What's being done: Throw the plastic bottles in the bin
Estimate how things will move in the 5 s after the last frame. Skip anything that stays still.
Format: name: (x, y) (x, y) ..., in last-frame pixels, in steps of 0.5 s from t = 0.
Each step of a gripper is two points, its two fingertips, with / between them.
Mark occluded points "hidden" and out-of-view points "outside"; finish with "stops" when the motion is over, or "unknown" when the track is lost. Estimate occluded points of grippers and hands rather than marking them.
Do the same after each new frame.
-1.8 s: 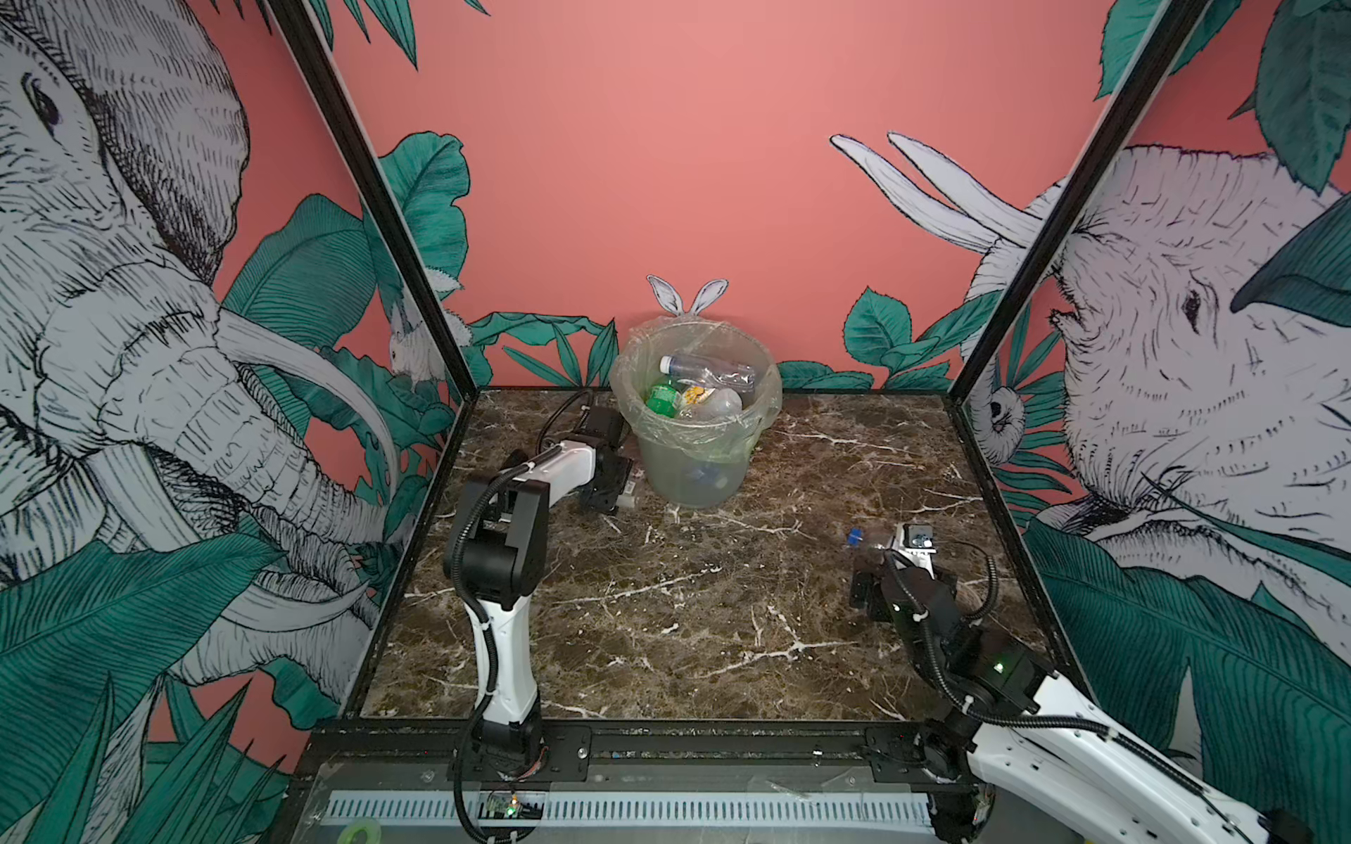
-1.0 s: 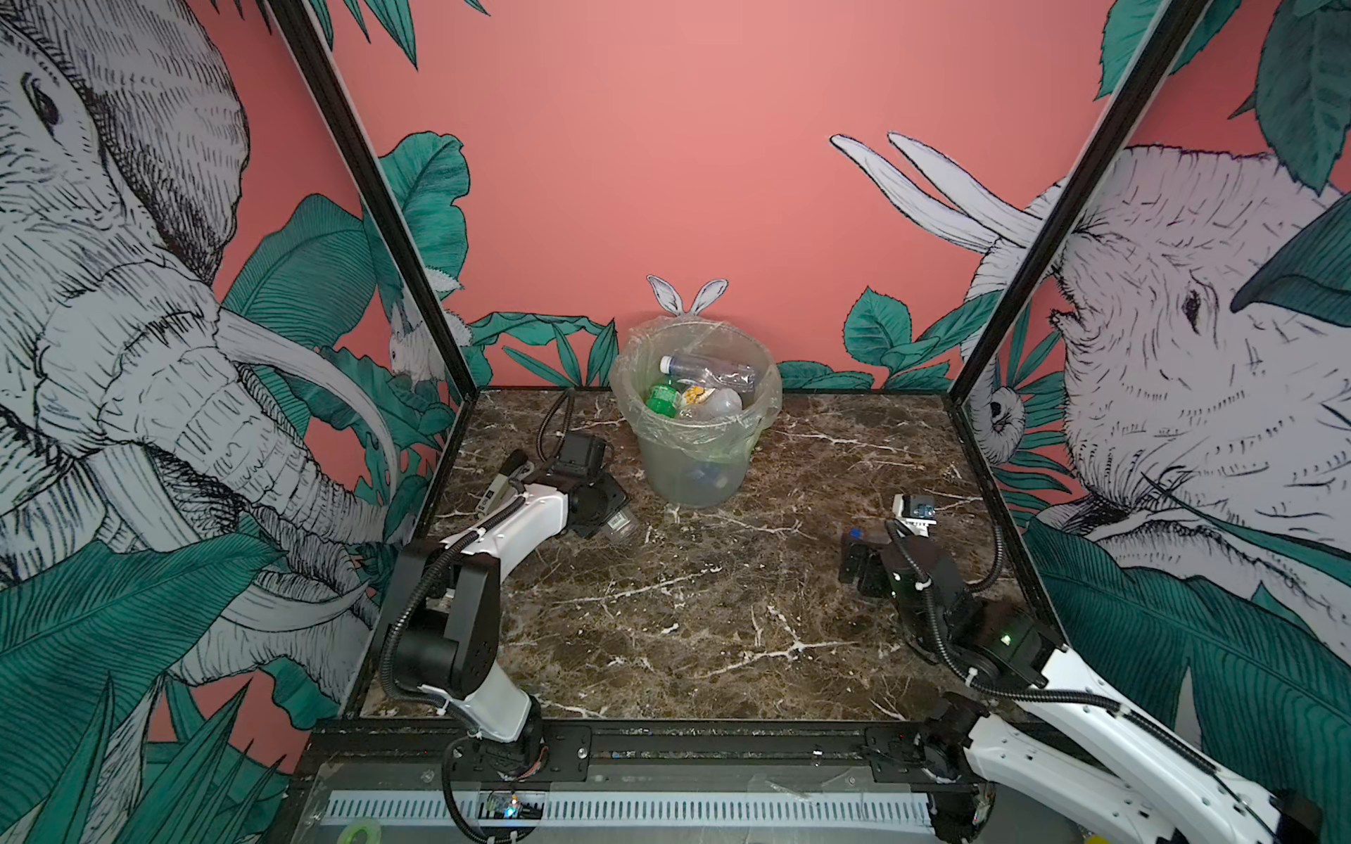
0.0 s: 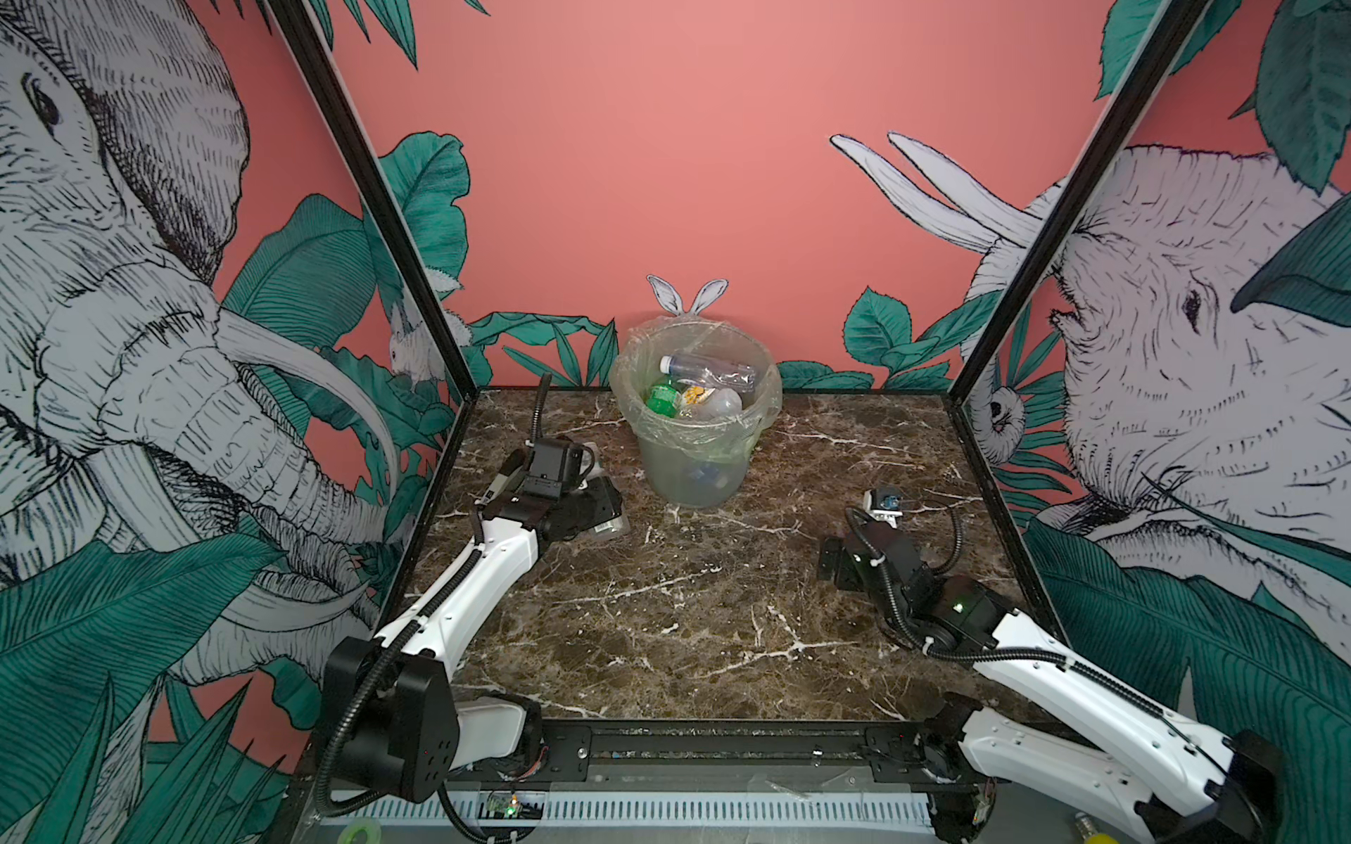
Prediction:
clear bottle with white cap and green label: (599, 494) (621, 494) (618, 511) (613, 449) (626, 402) (649, 400) (672, 399) stops
left gripper: (608, 521)/(618, 496) (631, 527)/(640, 500) (624, 549)/(637, 520) (620, 489)/(635, 458) (619, 436)/(634, 403) (616, 423)/(632, 389) (612, 410)/(629, 374) (608, 454)/(622, 420) (604, 501)/(613, 469) (601, 536)/(607, 504) (599, 547)/(605, 515)
right gripper: (819, 570)/(834, 536) (806, 563)/(819, 530) (800, 561)/(811, 525) (800, 561)/(812, 525) (808, 561)/(820, 525) (817, 561)/(829, 524) (827, 561)/(837, 523) (834, 555)/(848, 522) (846, 548)/(866, 520) (868, 561)/(887, 531) (893, 589)/(906, 551)

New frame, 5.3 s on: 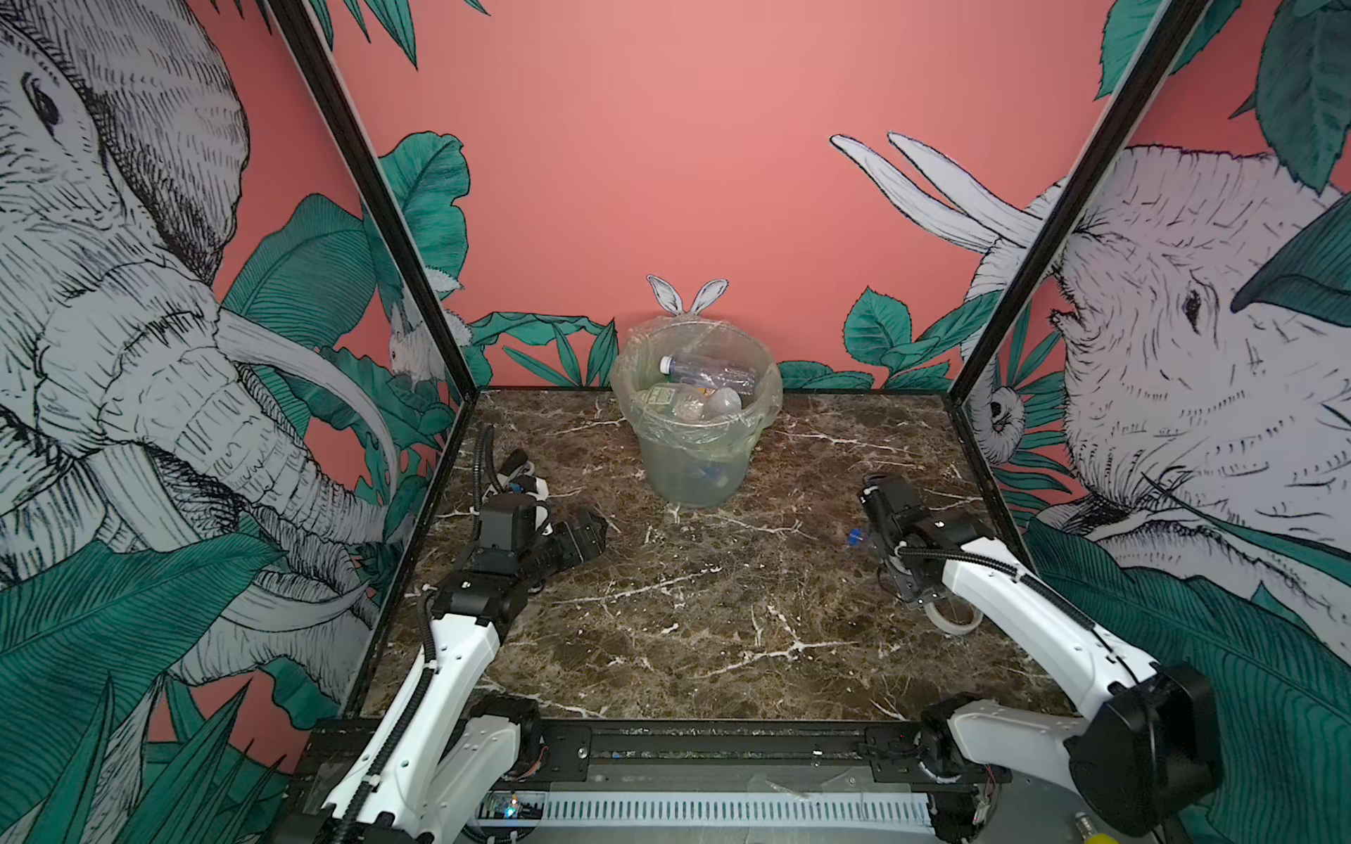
clear bottle with blue cap and blue label: (893, 544) (893, 544) (894, 545) (900, 548) (899, 544) (886, 539) (861, 517) (841, 489) (831, 485) (829, 486) (798, 441)
right gripper: (897, 593)/(910, 555) (901, 587)/(908, 546) (895, 577)/(909, 543) (888, 573)/(917, 555) (889, 569)/(919, 557) (866, 551)/(897, 565) (842, 522)/(870, 545) (827, 498)/(852, 519) (819, 495)/(847, 516) (817, 497)/(847, 517) (786, 443)/(813, 464)

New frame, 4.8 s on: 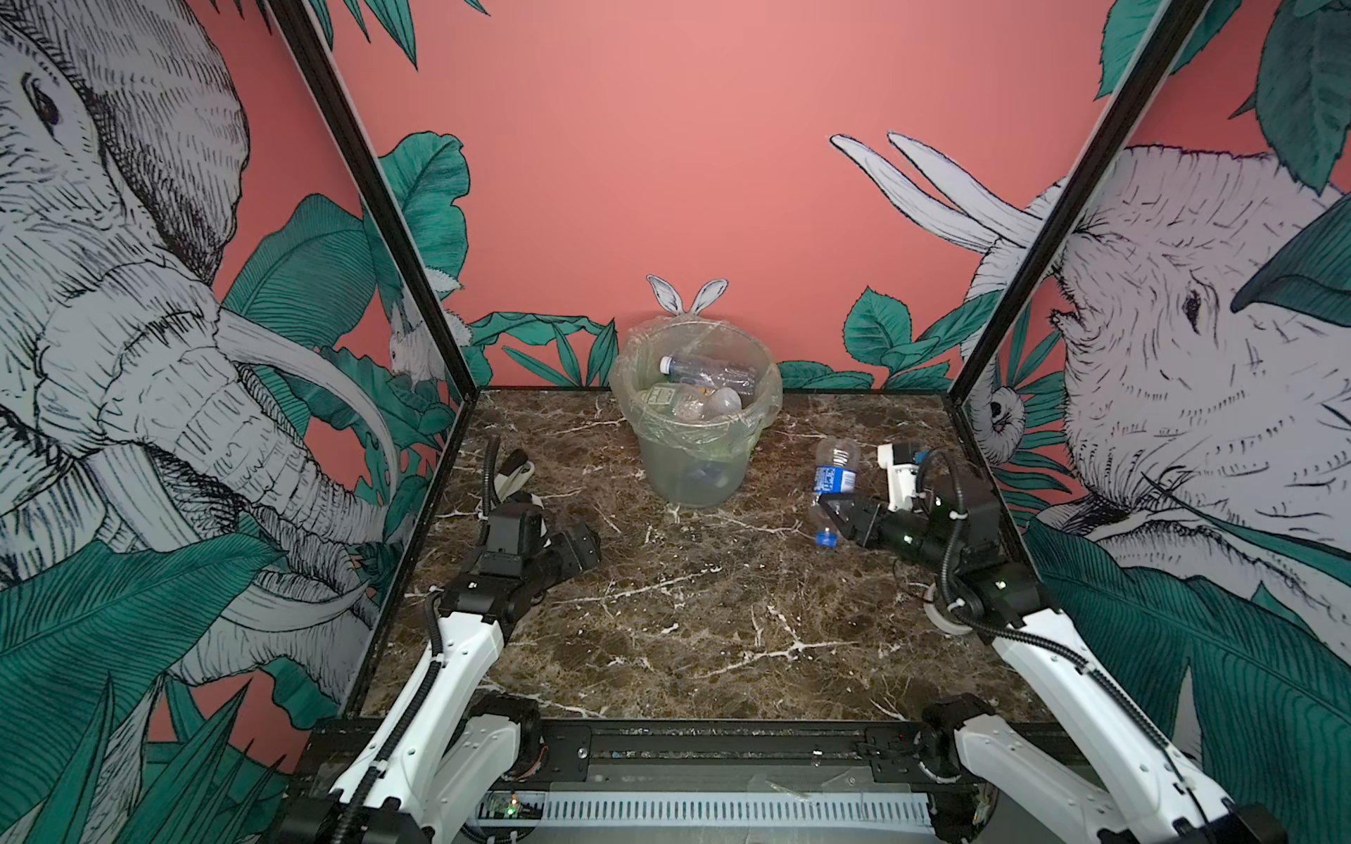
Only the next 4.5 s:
clear bottle with blue cap and blue label: (834, 490) (743, 369) (727, 381) (711, 392) stops
left gripper: (595, 561)/(595, 530) (595, 561)/(595, 530) (592, 559)/(589, 526) (589, 557)/(583, 523) (570, 544)/(564, 509) (564, 546)/(553, 511) (568, 532)/(524, 517) (574, 516)/(511, 514) stops
right gripper: (821, 502)/(851, 521) (735, 354)/(756, 378) (780, 417)/(796, 411) (825, 479)/(836, 445) (861, 519)/(870, 485) (876, 540)/(899, 513) (879, 534)/(919, 519) (886, 527)/(939, 523) (877, 527)/(932, 523) (871, 517)/(925, 515)

